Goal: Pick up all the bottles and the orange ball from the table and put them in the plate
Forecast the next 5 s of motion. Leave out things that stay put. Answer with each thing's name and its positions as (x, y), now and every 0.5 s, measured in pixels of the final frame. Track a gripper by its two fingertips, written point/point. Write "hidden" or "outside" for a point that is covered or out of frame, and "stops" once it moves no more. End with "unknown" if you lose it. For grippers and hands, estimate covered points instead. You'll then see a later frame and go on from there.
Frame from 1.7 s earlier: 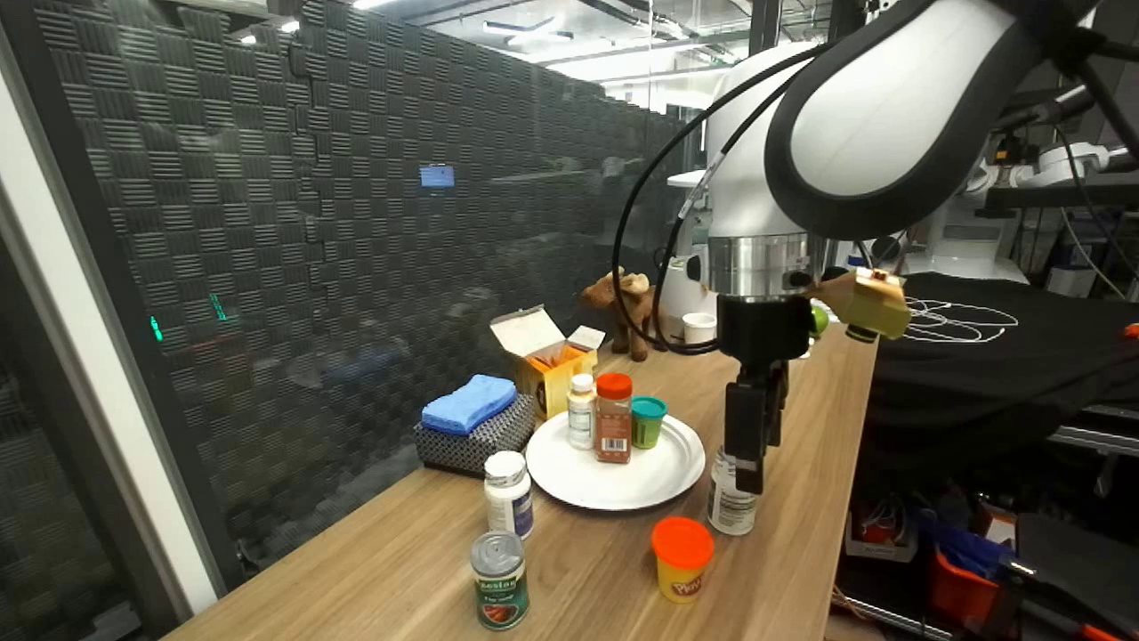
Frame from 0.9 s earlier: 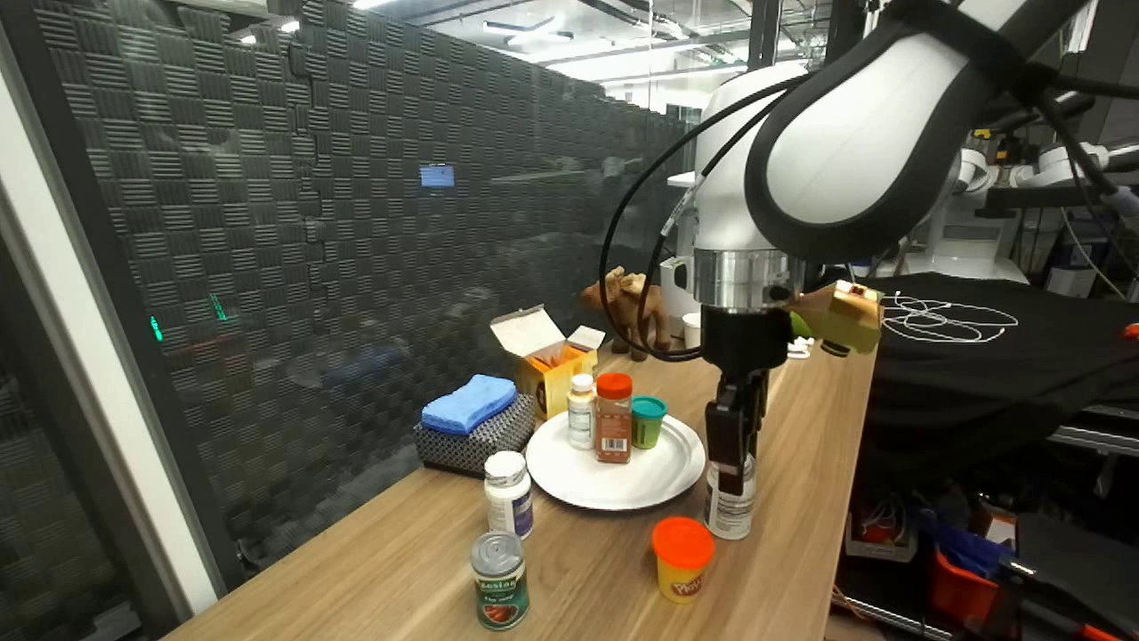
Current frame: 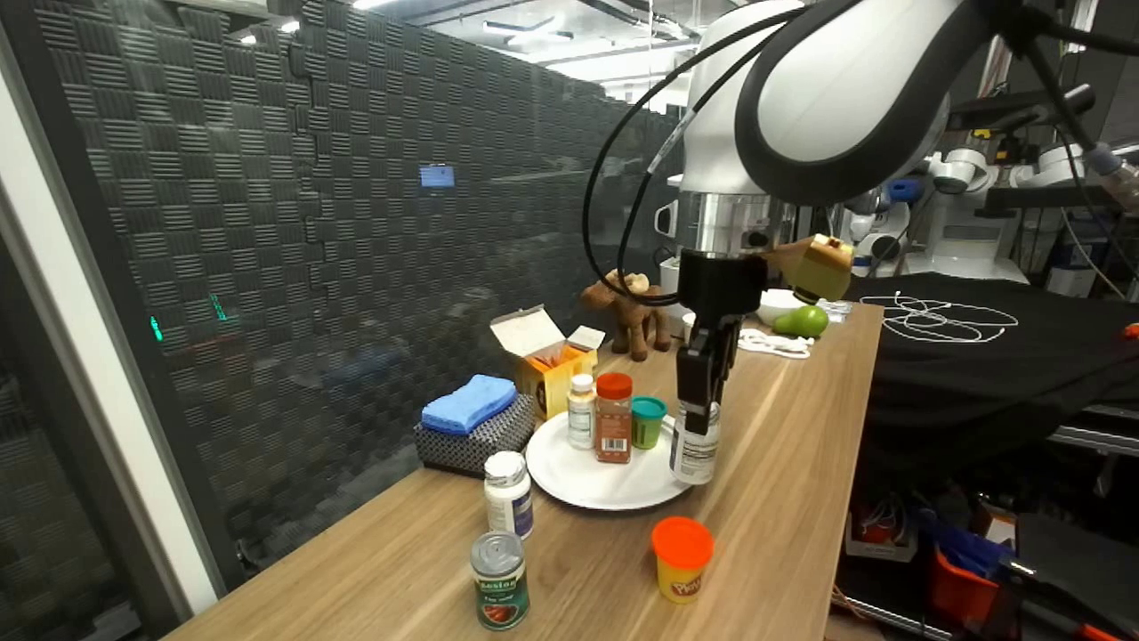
white pill bottle with grey label: (696, 442) (673, 442) (669, 439) stops
yellow Play-Doh tub with orange lid: (682, 559) (682, 559) (682, 559) (682, 559) (682, 559) (682, 559) (682, 559) (682, 559) (682, 559) (678, 560) (650, 556)
gripper: (709, 412)/(698, 430) (687, 414)/(675, 431) (674, 402)/(661, 417) (681, 411)/(668, 427) (689, 377)/(668, 408) (705, 358)/(673, 391) (723, 436)/(682, 477) (727, 500)/(684, 554) (725, 524)/(688, 588) (719, 551)/(697, 603) (688, 557)/(683, 570)

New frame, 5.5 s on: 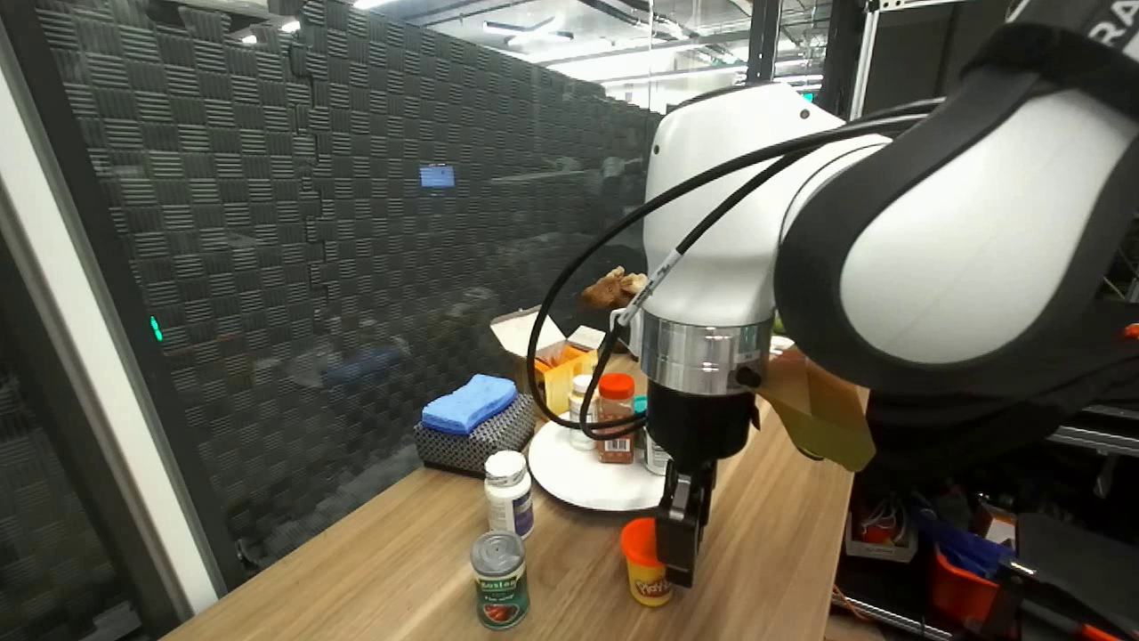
yellow Play-Doh tub with orange lid: (650, 561) (649, 563) (648, 565) (642, 547) (634, 452) (647, 466) (641, 467) stops
gripper: (689, 538)/(680, 578) (686, 516)/(671, 594) (660, 526)/(644, 598) (641, 521)/(628, 561) (637, 430)/(616, 459) (653, 441)/(629, 467) (647, 446)/(619, 468) (645, 443)/(616, 464) (654, 437)/(608, 472) (656, 437)/(609, 473) (659, 403)/(610, 442)

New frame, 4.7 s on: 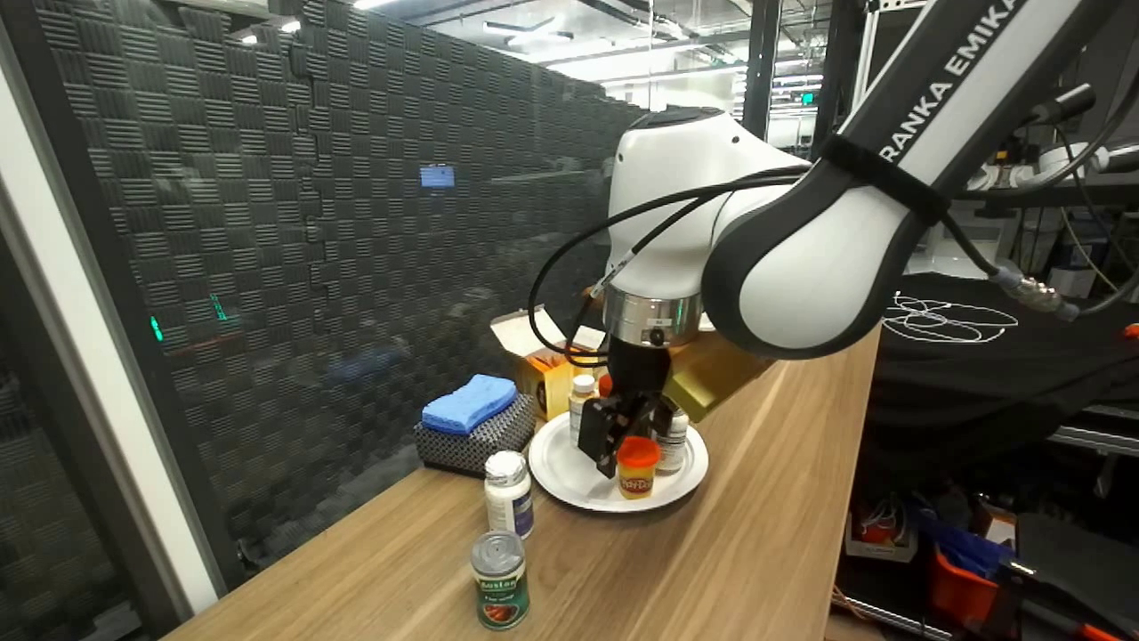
white pill bottle with purple label: (509, 497) (509, 497) (509, 497) (509, 497) (509, 497) (512, 495) (518, 474) (548, 424) (573, 423) stops
gripper: (659, 434)/(608, 472) (652, 391)/(605, 435) (592, 385)/(541, 437) (538, 417)/(483, 471) (533, 438)/(475, 491) (522, 459)/(490, 485) (530, 442)/(494, 459) (561, 400)/(525, 406) (589, 401)/(556, 406) (590, 409)/(557, 413) (588, 396)/(528, 403)

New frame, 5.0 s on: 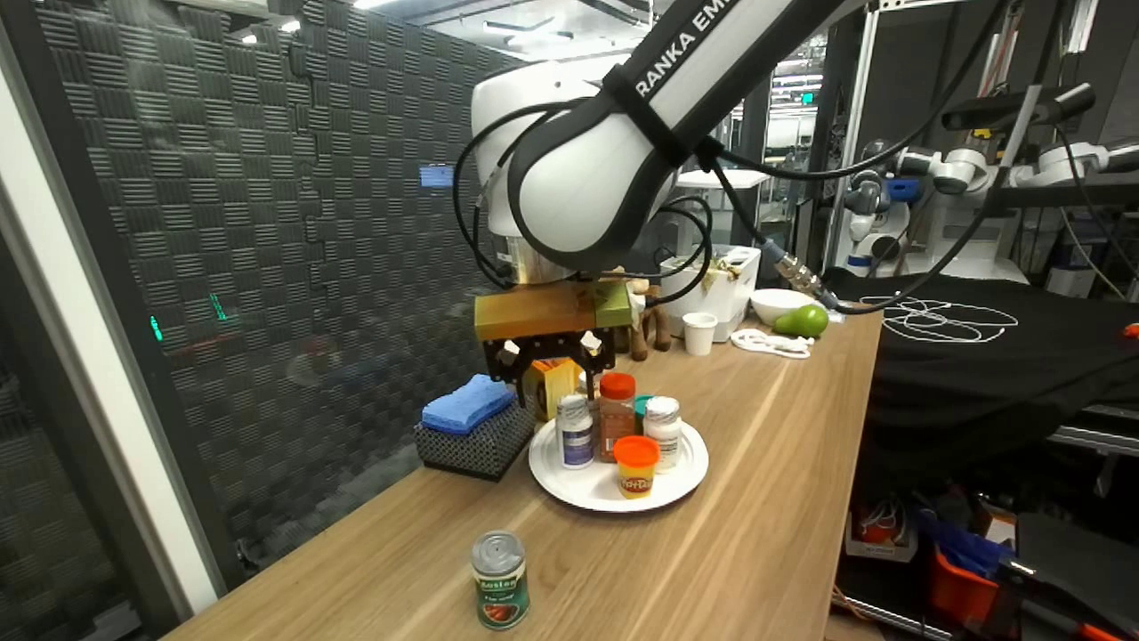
small tin can with green label: (500, 580) (500, 580) (500, 580) (500, 580) (500, 580) (500, 580) (500, 581) (507, 551) (532, 448) (564, 430) (581, 440)
gripper: (588, 396)/(528, 403) (549, 377)/(470, 396) (513, 442)/(426, 482) (517, 490)/(435, 540) (524, 504)/(441, 558) (532, 518)/(449, 577) (526, 549)/(466, 596) (517, 554)/(473, 585) (550, 437)/(509, 451) (586, 421)/(548, 431) (600, 432)/(564, 442)

